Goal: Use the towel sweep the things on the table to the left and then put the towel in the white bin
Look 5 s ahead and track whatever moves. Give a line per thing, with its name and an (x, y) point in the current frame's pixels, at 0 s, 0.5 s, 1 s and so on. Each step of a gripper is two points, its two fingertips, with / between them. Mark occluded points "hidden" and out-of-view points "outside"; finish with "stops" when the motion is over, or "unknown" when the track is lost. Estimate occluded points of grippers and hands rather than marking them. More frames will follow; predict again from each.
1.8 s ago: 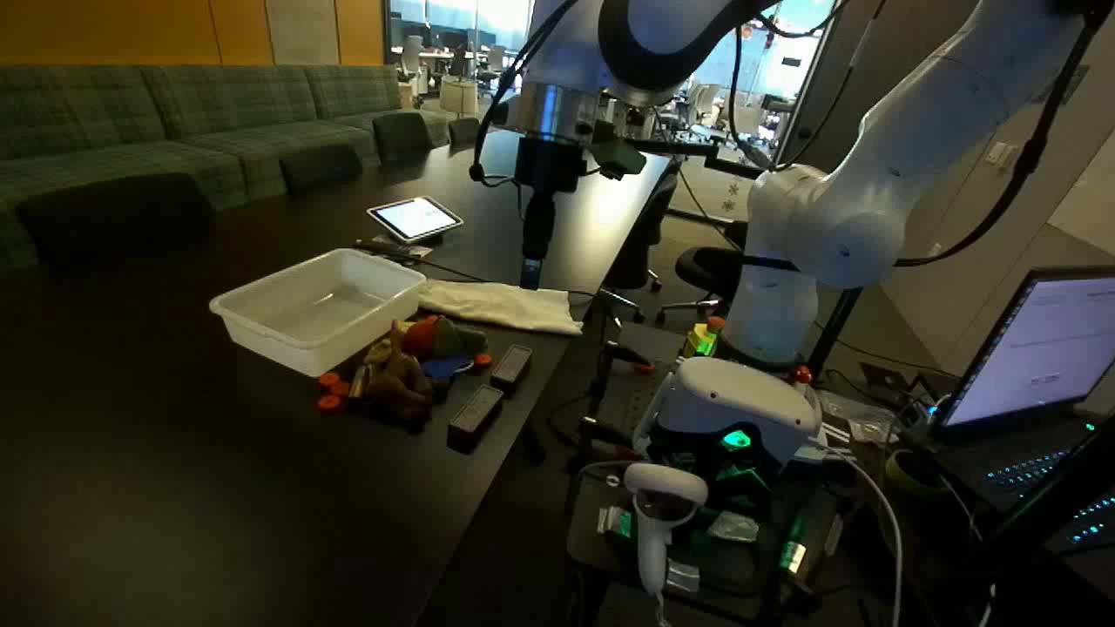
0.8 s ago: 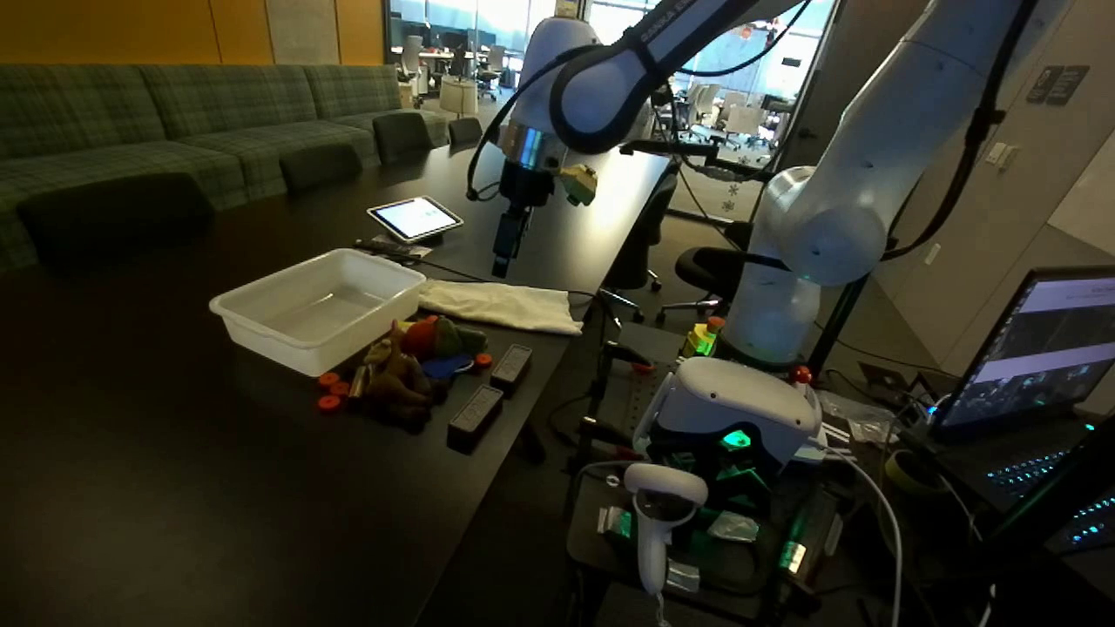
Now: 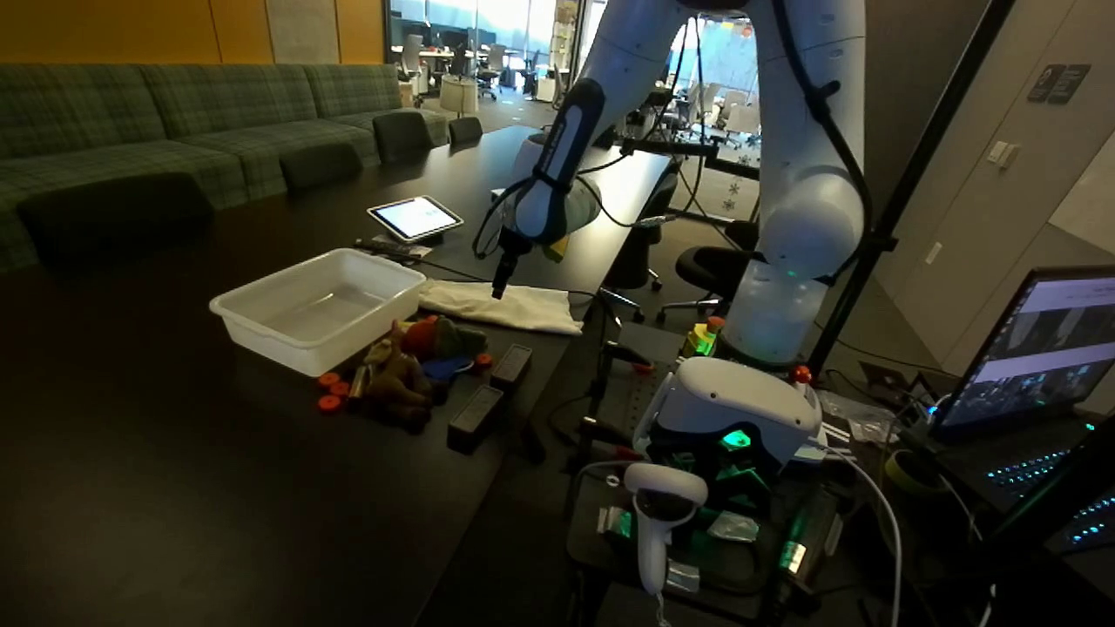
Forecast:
white towel: (498, 305) (498, 305) (498, 305) (500, 305) (504, 305) (518, 301) (536, 296) (554, 290) (552, 324) (534, 366) (507, 412)
grey rectangular block: (510, 369) (510, 369) (510, 369) (510, 369) (510, 369) (510, 369) (510, 369) (510, 369) (510, 369) (489, 390) (447, 430)
grey rectangular block: (476, 416) (476, 416) (476, 416) (476, 416) (476, 416) (476, 416) (476, 416) (476, 416) (476, 416) (450, 438) (396, 485)
gripper: (505, 274)/(496, 297) (501, 287)/(484, 302) (493, 299)/(472, 311) (488, 305)/(473, 314) (490, 306)/(485, 309) (506, 288)/(506, 288) (534, 269)/(534, 269) (562, 261)/(561, 261) (559, 306)/(559, 306) (554, 359)/(554, 359) (527, 404)/(527, 405)

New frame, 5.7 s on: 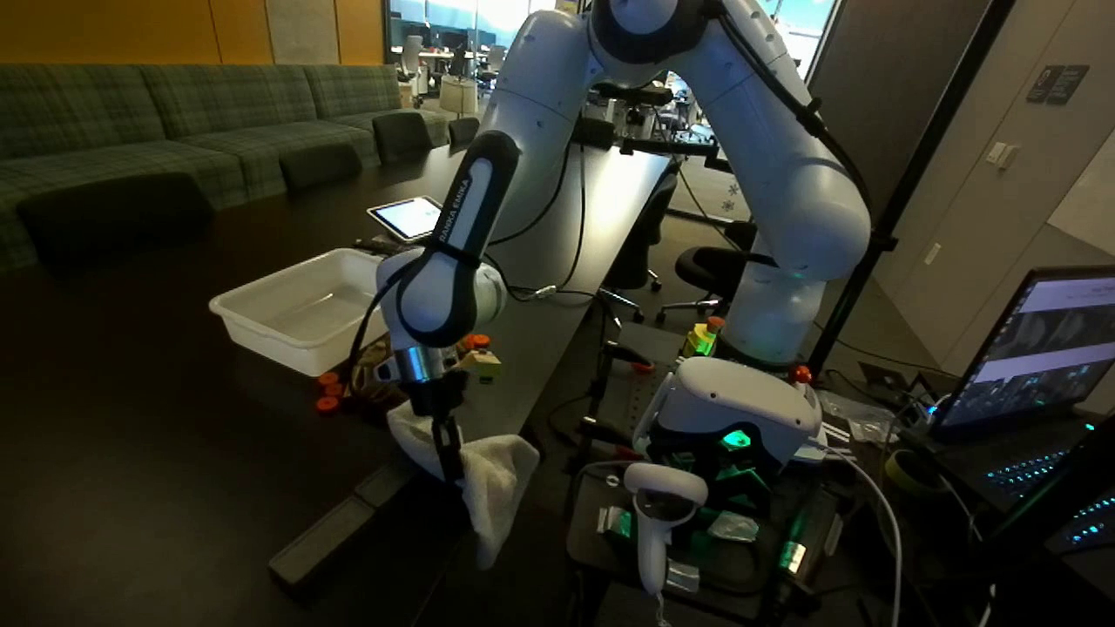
white towel: (470, 474) (418, 544) (415, 505) (470, 401) (507, 313) (497, 291) (489, 307) (480, 324) (467, 335) (419, 371) (342, 421)
grey rectangular block: (390, 484) (328, 563) (321, 580) (322, 580) (322, 580) (322, 580) (322, 580) (322, 580) (322, 580) (322, 587) (321, 615)
grey rectangular block: (324, 547) (216, 607) (199, 615) stops
brown plush animal: (390, 387) hidden (387, 392) (387, 392) (387, 392) (387, 392) (387, 392) (387, 392) (381, 401) (366, 457) (350, 545)
red plush vegetable with green leaves: hidden hidden (430, 340) (430, 340) (430, 340) (430, 340) (429, 340) (428, 342) (417, 354) (393, 400) (356, 468)
blue flat toy: hidden (441, 369) (441, 369) hidden (439, 371) (439, 371) (439, 371) (439, 371) (437, 380) (421, 426) (402, 483)
orange disc: (326, 404) hidden (326, 404) (326, 404) (326, 404) (326, 404) (326, 404) (326, 404) (321, 407) (282, 418) (207, 446)
orange disc: (334, 390) hidden hidden (331, 390) (331, 390) (331, 390) (331, 390) (331, 390) (327, 393) (284, 402) (218, 425)
orange disc: (329, 380) hidden (329, 380) (329, 380) (329, 380) (329, 380) (329, 380) (329, 380) (323, 380) (298, 385) hidden
yellow pencil: hidden hidden hidden hidden hidden hidden hidden hidden hidden (316, 419) (246, 496)
white probe thermometer: hidden hidden hidden hidden hidden hidden hidden hidden hidden (320, 445) (256, 518)
gold cylinder: (355, 381) hidden hidden (352, 381) (352, 381) (352, 381) (352, 381) (352, 382) (345, 384) (303, 395) (240, 421)
small yellow tub: (376, 354) hidden hidden (373, 355) (373, 355) (373, 355) (373, 355) (373, 356) (365, 360) (326, 381) (258, 430)
gripper: (460, 484)/(460, 484) (403, 557)/(403, 558) (432, 479)/(432, 479) (484, 374)/(484, 374) (508, 293)/(508, 293) (495, 267)/(495, 267) (477, 284)/(477, 284) (467, 320)/(467, 321) (432, 337)/(432, 337) (373, 387)/(373, 388) (288, 475)/(288, 475)

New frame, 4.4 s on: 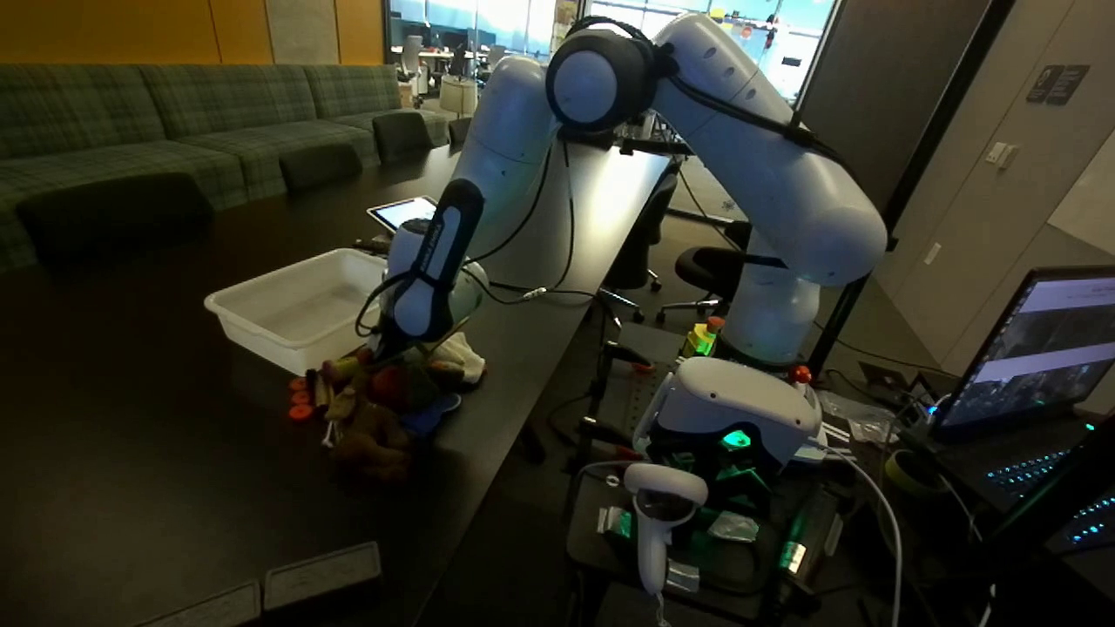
white towel: (436, 359) (351, 418) (322, 420) (297, 418) (302, 394) (390, 312) (480, 267) (527, 300) (508, 348) (452, 389) (355, 435)
grey rectangular block: (322, 580) (321, 613) hidden hidden hidden hidden hidden hidden hidden hidden hidden
brown plush animal: (369, 437) (351, 537) (350, 554) (350, 566) (350, 575) stops
red plush vegetable with green leaves: (401, 385) (360, 462) (350, 477) (343, 488) (338, 496) (337, 496) (336, 496) (336, 496) (336, 496) (336, 496) (334, 507)
blue flat toy: (425, 413) (404, 478) (398, 490) (392, 498) (388, 503) stops
orange disc: (300, 411) (213, 444) (204, 446) stops
orange disc: (300, 397) (223, 423) hidden hidden hidden hidden (216, 425) stops
yellow pencil: (331, 402) (258, 487) (209, 517) (163, 543) (129, 563) stops
small red toy fruit: hidden (265, 462) (225, 491) (183, 523) (151, 547) stops
white probe thermometer: (334, 428) (263, 510) (246, 533) (233, 551) (223, 564) stops
gold cylinder: (317, 388) (245, 419) hidden hidden hidden hidden (240, 421) stops
small yellow tub: (342, 369) (263, 426) hidden hidden hidden hidden (266, 436) (268, 437) (267, 437) (267, 437) hidden
gripper: (386, 374)/(386, 374) (307, 456)/(307, 456) (220, 512)/(220, 513) (197, 471)/(197, 471) (278, 371)/(277, 371) (370, 276)/(370, 276) (474, 220)/(474, 220) (511, 282)/(511, 282) (473, 346)/(473, 347) (408, 398)/(407, 398) (308, 444)/(308, 444)

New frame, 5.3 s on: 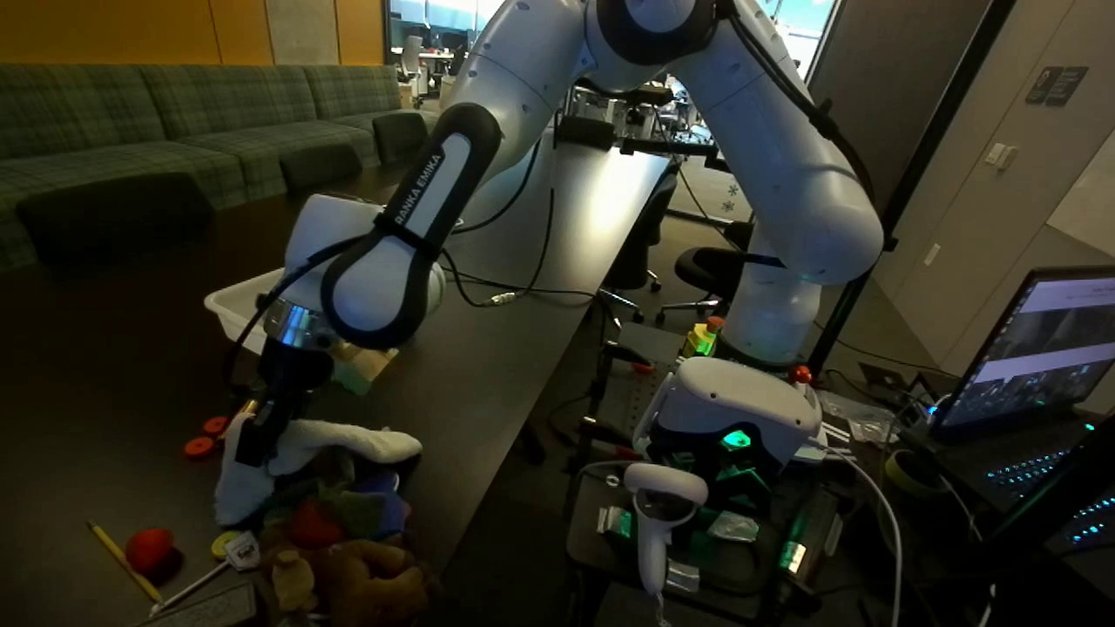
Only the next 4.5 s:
white towel: (296, 458) (223, 438) (191, 362) (205, 313) (238, 291) (270, 275) (290, 288) (300, 305) stops
gripper: (262, 466)/(262, 466) (188, 433)/(188, 434) (139, 328)/(138, 328) (148, 228)/(147, 228) (194, 218)/(193, 218) (256, 229)/(254, 229) (277, 228)/(252, 236) (256, 228)/(209, 246) (282, 247)/(236, 265) (344, 248)/(300, 261)

